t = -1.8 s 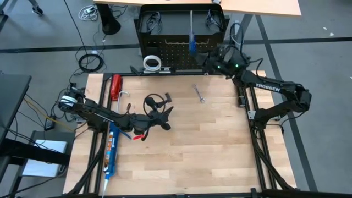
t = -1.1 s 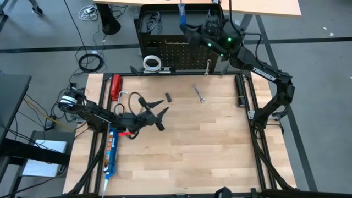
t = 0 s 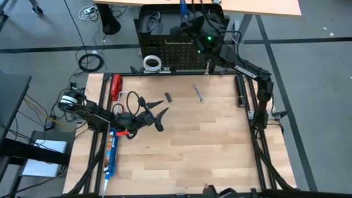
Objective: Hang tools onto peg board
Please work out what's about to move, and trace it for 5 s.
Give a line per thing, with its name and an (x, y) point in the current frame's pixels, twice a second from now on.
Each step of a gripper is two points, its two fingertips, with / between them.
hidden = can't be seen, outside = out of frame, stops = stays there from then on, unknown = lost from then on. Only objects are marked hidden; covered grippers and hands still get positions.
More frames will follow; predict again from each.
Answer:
blue-handled screwdriver: (183, 2) (179, 9) (177, 21) (180, 65) (178, 96) (177, 99) (178, 99) (180, 97) (183, 88) (183, 63) (178, 42)
robot's left gripper: (163, 101)/(168, 108) (164, 101)/(168, 108) (163, 101)/(168, 108) (157, 94)/(162, 99) (163, 87)/(167, 91) (169, 89)/(172, 93) (169, 88)/(172, 93) (169, 88)/(172, 93) (158, 87)/(164, 91) (157, 94)/(163, 99) (156, 95)/(162, 101)
robot's right gripper: (182, 13)/(187, 11) (181, 15)/(186, 14) (181, 33)/(186, 31) (194, 81)/(196, 77) (196, 103)/(198, 99) (191, 107)/(192, 103) (190, 105)/(192, 101) (189, 105)/(191, 101) (194, 93)/(197, 89) (192, 71)/(195, 67) (186, 50)/(190, 47)

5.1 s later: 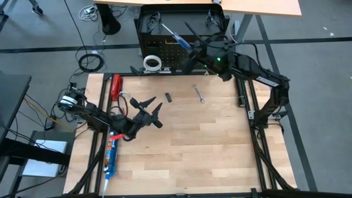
blue-handled screwdriver: (177, 38) (167, 26) (173, 14) (171, 27) (179, 63) (177, 81) (178, 80) (180, 74) (180, 57) (179, 37) (178, 18)
robot's left gripper: (155, 97)/(161, 102) (155, 98)/(161, 104) (156, 98)/(161, 104) (155, 98)/(161, 104) (154, 81)/(161, 86) (160, 76)/(166, 81) (161, 77)/(167, 82) (158, 78)/(164, 83) (158, 89)/(164, 94) (155, 92)/(161, 98) (152, 94)/(158, 99)
robot's right gripper: (184, 47)/(188, 44) (174, 37)/(178, 34) (178, 23)/(183, 20) (177, 36)/(182, 33) (189, 71)/(191, 66) (186, 88)/(188, 83) (183, 95)/(184, 90) (187, 84)/(189, 79) (187, 63)/(190, 59) (183, 40)/(187, 37) (180, 27)/(185, 25)

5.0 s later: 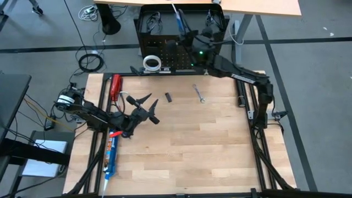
blue-handled screwdriver: (178, 18) (182, 10) (184, 8) (183, 11) (182, 17) (184, 23) stops
robot's right gripper: (180, 27)/(185, 25) (183, 20)/(188, 19) (187, 18)/(192, 17) (185, 21)/(190, 20) (183, 23)/(188, 23) (182, 24)/(189, 23) (180, 24)/(188, 22) (175, 48)/(182, 43) (199, 87)/(206, 83) (211, 96)/(217, 93) (193, 105)/(198, 100)

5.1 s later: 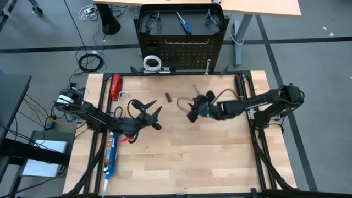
small silver wrench: (199, 93) hidden hidden hidden hidden hidden hidden (195, 109) (196, 110) (196, 113) (196, 117)
robot's left gripper: (156, 100)/(161, 106) (155, 97)/(160, 102) (154, 92)/(159, 97) (155, 95)/(160, 100) (157, 96)/(162, 102) (157, 96)/(162, 102) (167, 106)/(169, 113) (169, 107)/(170, 114) (170, 107)/(172, 114) (168, 109)/(170, 116) (171, 122)/(171, 130)
robot's right gripper: (188, 103)/(192, 99) (174, 100)/(178, 96) (177, 100)/(182, 95) (194, 99)/(199, 95) (199, 101)/(203, 98) (200, 104)/(203, 102) (200, 111)/(200, 111) (199, 115)/(199, 115) (193, 104)/(196, 101) (187, 111)/(189, 108) (187, 114)/(189, 111)

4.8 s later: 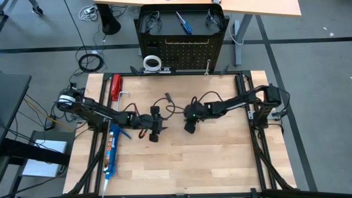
small silver wrench: (196, 117) (195, 119) (194, 118) (192, 117) (191, 117) (191, 117) (192, 117) (191, 117) stops
robot's left gripper: (168, 120)/(168, 127) (177, 122)/(178, 129) (180, 116)/(182, 123) (181, 119)/(182, 126) (182, 118)/(184, 127) (185, 119)/(188, 127) (186, 124)/(187, 126) (187, 120)/(187, 121) (185, 117)/(185, 117) (183, 119)/(183, 119) (179, 118)/(179, 118)
robot's right gripper: (184, 120)/(186, 117) (202, 121)/(203, 118) (196, 126)/(197, 124) (192, 120)/(193, 117) (198, 110)/(199, 104) (197, 111)/(198, 105) (198, 112)/(199, 107) (203, 109)/(204, 103) (205, 109)/(206, 103) (204, 113)/(206, 106) (205, 125)/(205, 119)

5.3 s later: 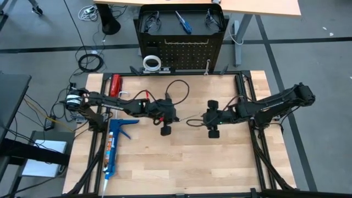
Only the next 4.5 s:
small silver wrench: (189, 117) (188, 119) (188, 120) (188, 118) (190, 114) (189, 112) (188, 110) (187, 108) stops
robot's left gripper: (179, 120)/(179, 121) (180, 122)/(180, 123) (180, 123)/(180, 123) (180, 117)/(180, 122) (175, 98)/(177, 108) (166, 105)/(169, 112) (170, 112)/(171, 120) (170, 100)/(174, 107) (178, 98)/(182, 104) (180, 98)/(184, 103)
robot's right gripper: (202, 123)/(202, 117) (199, 123)/(198, 116) (196, 120)/(196, 118) (196, 119)/(196, 119) (197, 116)/(197, 116) (186, 115)/(186, 115) (195, 122)/(194, 122) (187, 107)/(187, 106) (190, 104)/(190, 104) (186, 106)/(187, 106)

